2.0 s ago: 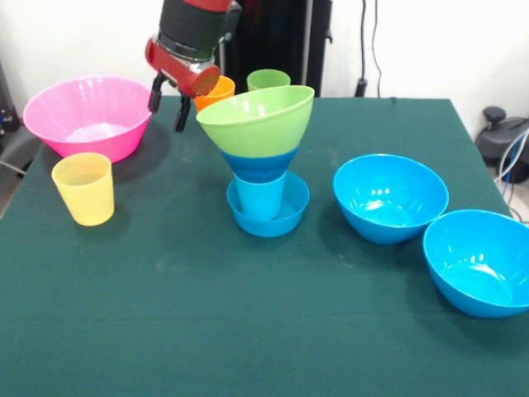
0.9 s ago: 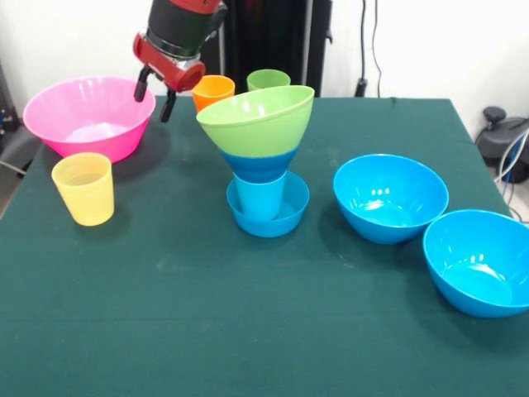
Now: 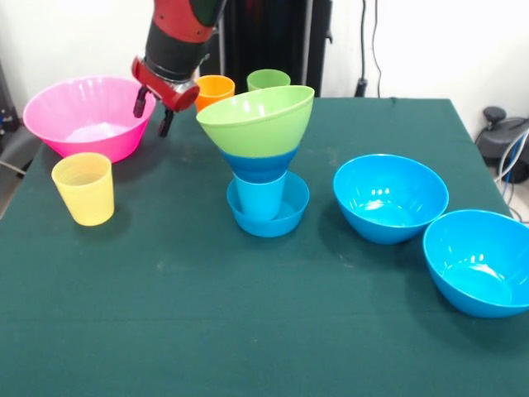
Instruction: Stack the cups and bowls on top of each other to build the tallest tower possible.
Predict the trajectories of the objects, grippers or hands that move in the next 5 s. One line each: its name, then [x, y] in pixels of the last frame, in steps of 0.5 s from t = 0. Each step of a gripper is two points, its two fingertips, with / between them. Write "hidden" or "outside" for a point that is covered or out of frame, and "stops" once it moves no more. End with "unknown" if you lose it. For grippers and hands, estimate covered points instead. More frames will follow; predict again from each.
large pink bowl: [89, 118] [90, 117] [83, 117] [79, 111] [87, 89] [106, 61] [111, 56] [90, 52] [84, 29] [87, 14] [112, 12]
gripper: [159, 135]/[142, 121] [156, 138]/[142, 127] [137, 132]/[137, 132] [123, 127]/[123, 127] [119, 101]/[119, 101] [141, 76]/[141, 76] [158, 72]/[158, 72] [146, 64]/[146, 64] [142, 36]/[142, 36] [155, 27]/[155, 27] [196, 21]/[196, 21]

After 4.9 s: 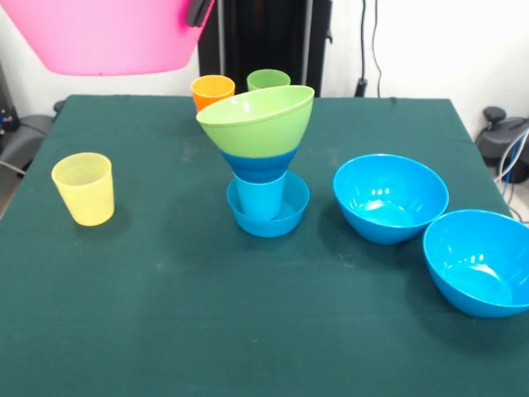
large pink bowl: [104, 12] [140, 12] [155, 12] [174, 25] [193, 47] [226, 58] [242, 56] [239, 49] [230, 38] [234, 31] [239, 27]
gripper: [186, 22]/[186, 22] [237, 21]/[237, 21] [250, 18]/[250, 18] [263, 29]/[263, 29] [277, 56]/[277, 56] [311, 69]/[311, 69] [329, 67]/[329, 67] [323, 61]/[323, 61] [310, 50]/[310, 50] [310, 44]/[310, 44] [319, 37]/[319, 37]

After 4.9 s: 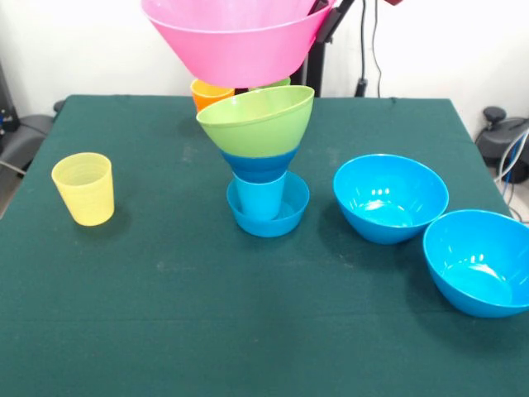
large pink bowl: [239, 27] [237, 24] [236, 23] [237, 33] [240, 50] [242, 58] [243, 60] [248, 63] [254, 69] stops
gripper: [318, 38]/[318, 38] [314, 34]/[314, 34] [309, 35]/[309, 35] [311, 43]/[311, 43] [314, 67]/[314, 67] [315, 75]/[315, 75] [315, 76]/[315, 76] [319, 77]/[319, 77] [326, 82]/[326, 82] stops

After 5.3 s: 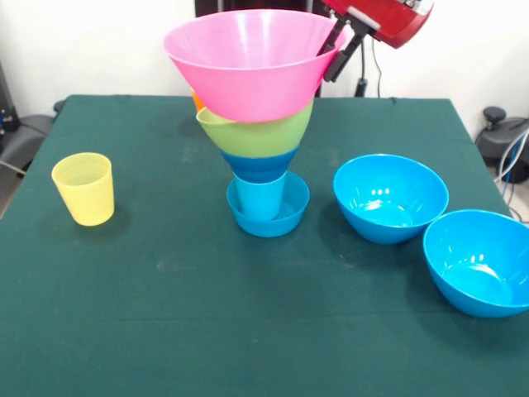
large pink bowl: [255, 65] [253, 61] [256, 57] [260, 56] [255, 61] [254, 68] [257, 72] [262, 74] [265, 74] [267, 78] [266, 82]
gripper: [325, 78]/[325, 78] [317, 75]/[317, 75] [319, 72]/[319, 72] [324, 70]/[324, 70] [318, 73]/[318, 73] [311, 81]/[311, 81] [316, 87]/[316, 87] [320, 91]/[320, 91] [324, 91]/[324, 91] [324, 94]/[324, 94] [325, 101]/[325, 101]

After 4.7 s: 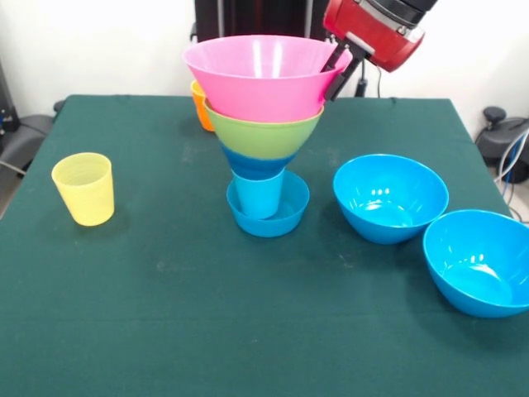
large pink bowl: [267, 80] [265, 84] [265, 81] [275, 88] [273, 88] stops
gripper: [325, 98]/[325, 98] [324, 101]/[324, 101] [322, 97]/[322, 97] [336, 106]/[309, 86] [336, 106]/[309, 86] [341, 105]/[312, 84] [348, 81]/[317, 60] [331, 39]/[297, 16] [241, 19]/outside [126, 30]/[95, 2] [87, 58]/[56, 33]

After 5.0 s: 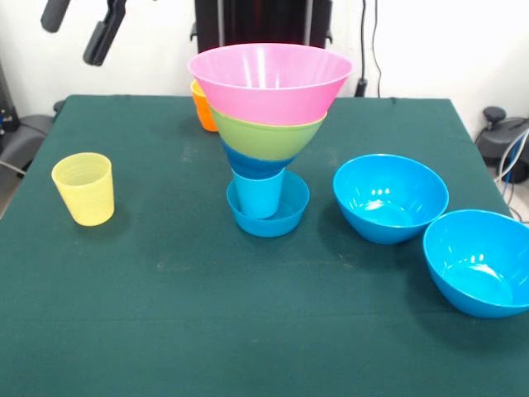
gripper: [87, 58]/[56, 33] [111, 94]/[82, 71] [125, 130]/[99, 110] [133, 157]/[110, 139] [137, 175]/[114, 158] [128, 180]/[103, 163] [122, 186]/[98, 169] [135, 199]/[112, 183] [140, 204]/[117, 187] [136, 201]/[113, 184] [124, 194]/[101, 177]

